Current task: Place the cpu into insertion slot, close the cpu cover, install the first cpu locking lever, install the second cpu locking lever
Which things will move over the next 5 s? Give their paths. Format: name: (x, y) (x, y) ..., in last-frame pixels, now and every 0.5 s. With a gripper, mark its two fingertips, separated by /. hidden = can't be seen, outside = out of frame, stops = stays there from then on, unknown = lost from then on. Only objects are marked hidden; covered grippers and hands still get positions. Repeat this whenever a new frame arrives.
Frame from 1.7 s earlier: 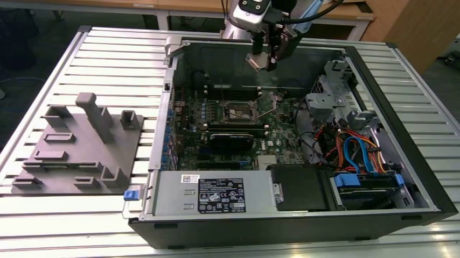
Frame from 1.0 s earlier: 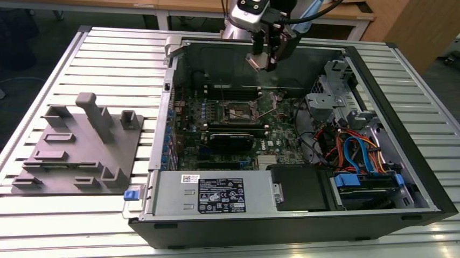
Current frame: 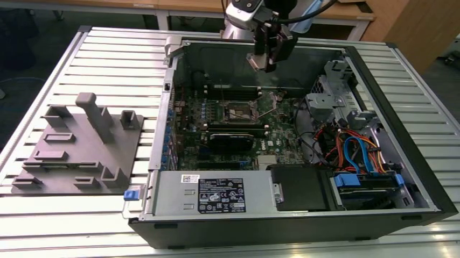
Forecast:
silver CPU chip: (259, 61) (259, 61) (259, 62) (259, 62) (259, 65) (259, 68) (259, 70) stops
gripper: (267, 78)/(258, 64) (267, 79)/(259, 65) (266, 79)/(259, 65) (266, 80)/(259, 65) (265, 83)/(259, 68) (264, 86)/(259, 71) stops

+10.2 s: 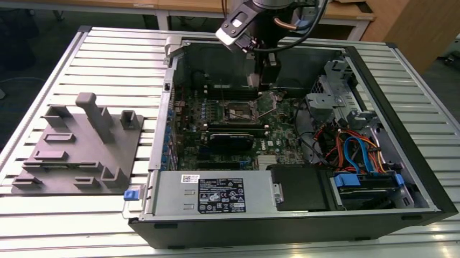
silver CPU chip: (257, 80) (257, 82) (257, 84) (257, 87) (256, 87) (256, 87) (256, 88) (255, 89) (255, 90) stops
gripper: (261, 96)/(258, 82) (261, 98)/(258, 84) (261, 99)/(257, 85) (260, 101)/(257, 87) (260, 102)/(257, 88) (260, 102)/(257, 88) (260, 103)/(256, 89) (259, 104)/(256, 90) stops

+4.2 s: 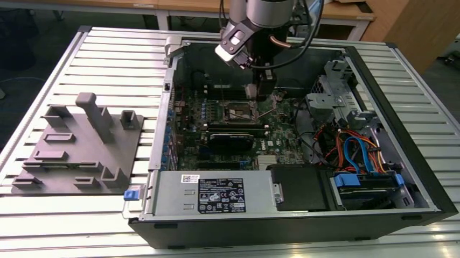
silver CPU chip: (255, 91) (254, 92) (252, 93) (251, 94) (250, 95) (248, 96) (247, 98) stops
gripper: (259, 106)/(256, 92) (259, 107)/(255, 93) (258, 108)/(255, 94) (255, 109)/(252, 95) (252, 109)/(249, 96) (249, 111)/(247, 98) stops

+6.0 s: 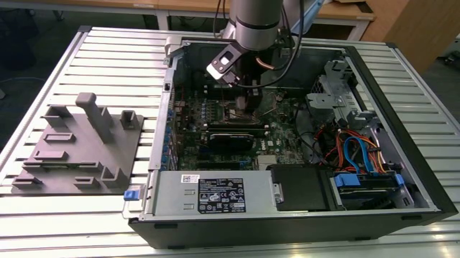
silver CPU chip: (245, 102) (244, 104) (244, 104) (244, 105) (244, 106) (243, 107) (242, 109) stops
gripper: (248, 117)/(246, 104) (247, 118)/(244, 104) (247, 118)/(244, 105) (246, 118)/(244, 105) (246, 119)/(244, 106) (244, 121)/(242, 108) (244, 122)/(242, 109) stops

